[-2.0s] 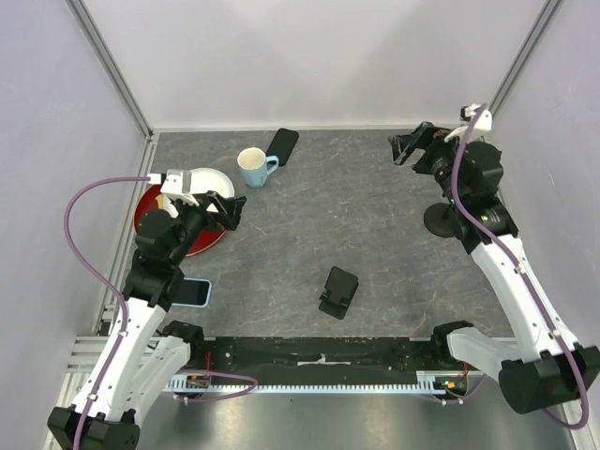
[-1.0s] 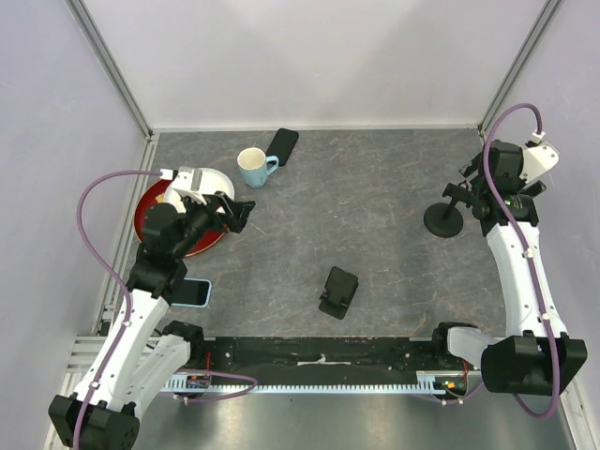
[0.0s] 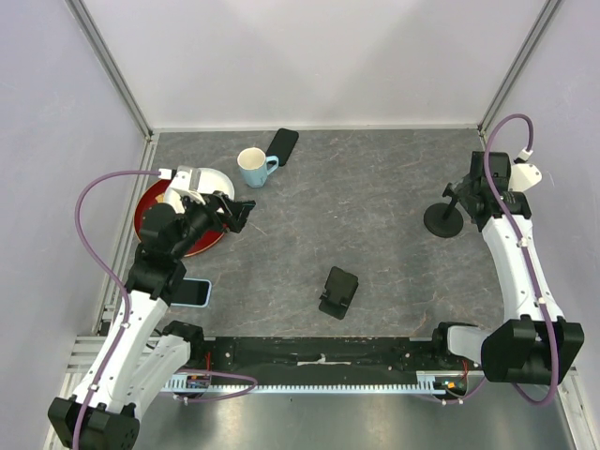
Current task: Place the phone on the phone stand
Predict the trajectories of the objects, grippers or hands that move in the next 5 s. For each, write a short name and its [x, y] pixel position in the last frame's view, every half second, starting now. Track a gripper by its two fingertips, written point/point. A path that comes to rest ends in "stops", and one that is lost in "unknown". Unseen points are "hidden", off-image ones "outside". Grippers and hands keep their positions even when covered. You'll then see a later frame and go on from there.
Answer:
black round-base phone stand: [445, 212] [445, 212] [445, 212] [445, 212] [445, 212] [445, 212] [445, 212] [445, 212] [444, 211] [442, 210] [415, 210]
robot's right gripper: [465, 191]/[481, 211] [467, 194]/[477, 207] [468, 198]/[477, 209] [466, 204]/[466, 204] [425, 196]/[425, 196] [448, 171]/[476, 193] [448, 189]/[474, 202] [447, 193]/[471, 204] [452, 189]/[469, 197] [457, 190]/[464, 193] [438, 190]/[445, 192]

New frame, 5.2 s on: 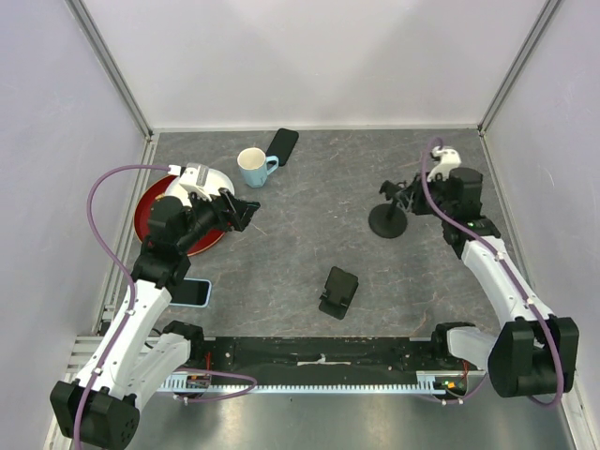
black round-base phone stand: [389, 212] [361, 220] stops
robot's left gripper: [236, 199]/[257, 202] [236, 198]/[257, 202] [236, 199]/[258, 202] [242, 199]/[263, 202] [257, 140]/[269, 136] [262, 125]/[268, 119] [261, 140]/[266, 133] [265, 146]/[269, 138] [272, 142]/[275, 136] [280, 144]/[283, 138] [275, 138]/[286, 129]
robot's right gripper: [400, 193]/[406, 193] [369, 203]/[375, 201] [363, 196]/[388, 187] [338, 179]/[361, 175] [314, 147]/[333, 147] [371, 156]/[388, 159] [382, 165]/[399, 167] stops

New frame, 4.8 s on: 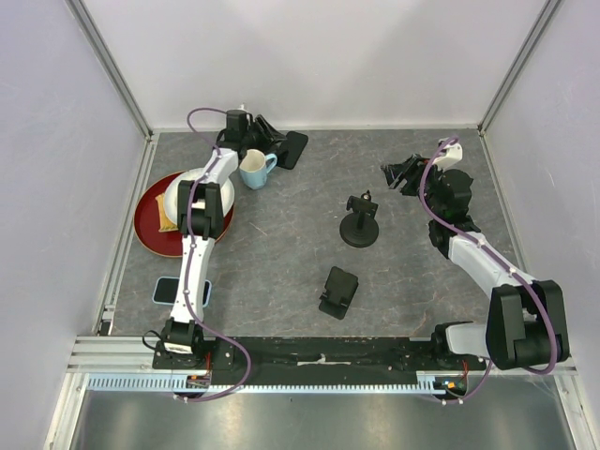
black phone: [292, 150] [292, 150] [292, 150] [292, 150] [292, 150] [292, 150] [292, 150] [292, 150] [292, 150] [301, 152] [312, 154]
robot's left gripper: [279, 146]/[286, 138] [272, 115]/[283, 109] [296, 126]/[316, 124] [286, 144]/[308, 145] [280, 147]/[301, 148] [276, 147]/[295, 145] [280, 145]/[296, 139] [277, 141]/[289, 133] [279, 145]/[286, 136] [290, 146]/[297, 137] [303, 151]/[314, 143]

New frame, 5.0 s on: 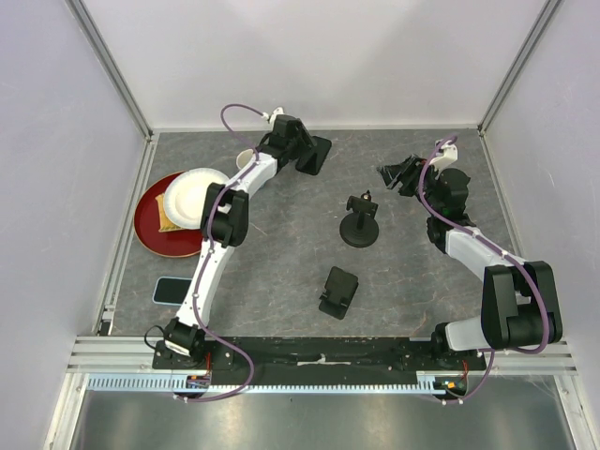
black phone: [313, 155] [317, 157] [321, 158] [320, 159] [313, 171] [307, 185] stops
robot's left gripper: [303, 152]/[316, 143] [306, 160]/[329, 157] [307, 168]/[330, 170] [304, 169]/[325, 172] [301, 176]/[322, 180] [290, 202]/[312, 207] [292, 194]/[316, 199] [292, 191]/[318, 198] [293, 181]/[317, 188] [297, 185]/[321, 192] [298, 183]/[320, 191]

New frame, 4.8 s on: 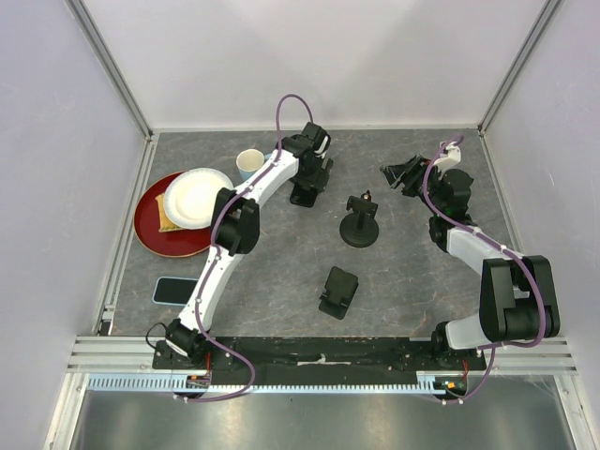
black phone: [306, 188] [307, 189] [301, 196] [294, 187] [278, 186] [286, 195] [294, 202] [301, 210] [305, 217] [309, 220] [325, 220]
robot's left gripper: [297, 184]/[320, 191] [304, 184]/[317, 189] [295, 189]/[314, 194] [285, 183]/[306, 186] [267, 181]/[290, 184] [283, 199]/[302, 205] [286, 195]/[303, 203] [296, 205]/[313, 215] [303, 212]/[320, 224] [302, 213]/[320, 225] [304, 214]/[324, 229]
robot's right gripper: [382, 167]/[397, 171] [382, 168]/[397, 172] [383, 168]/[397, 172] [385, 167]/[399, 172] [382, 173]/[396, 177] [394, 166]/[410, 171] [355, 169]/[370, 172] [314, 179]/[328, 181] [306, 198]/[317, 199] [313, 200]/[320, 201] [320, 200]/[321, 200]

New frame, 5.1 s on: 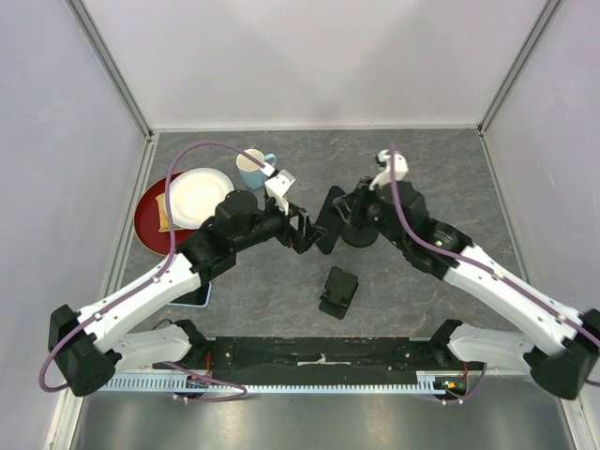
black phone: [331, 219] [387, 214] [421, 212] [371, 231] [369, 245] [358, 241] [351, 233] [341, 224] [343, 233] [343, 235] [344, 243]
robot's left gripper: [304, 211]/[325, 229] [328, 201]/[344, 212] [340, 201]/[354, 210] [337, 195]/[354, 220] [351, 220]/[349, 254] [360, 250]/[358, 256] [353, 237]/[354, 239] [349, 231]/[349, 233] [352, 243]/[352, 245] [353, 233]/[349, 250] [348, 230]/[346, 240]
robot's right gripper: [338, 199]/[340, 199] [437, 189]/[439, 190] [440, 195]/[443, 195] [365, 218]/[368, 216] [374, 231]/[375, 229] [356, 227]/[358, 224] [358, 235]/[379, 209] [336, 259]/[347, 238] [335, 254]/[339, 241] [332, 252]/[333, 250] [340, 261]/[341, 260]

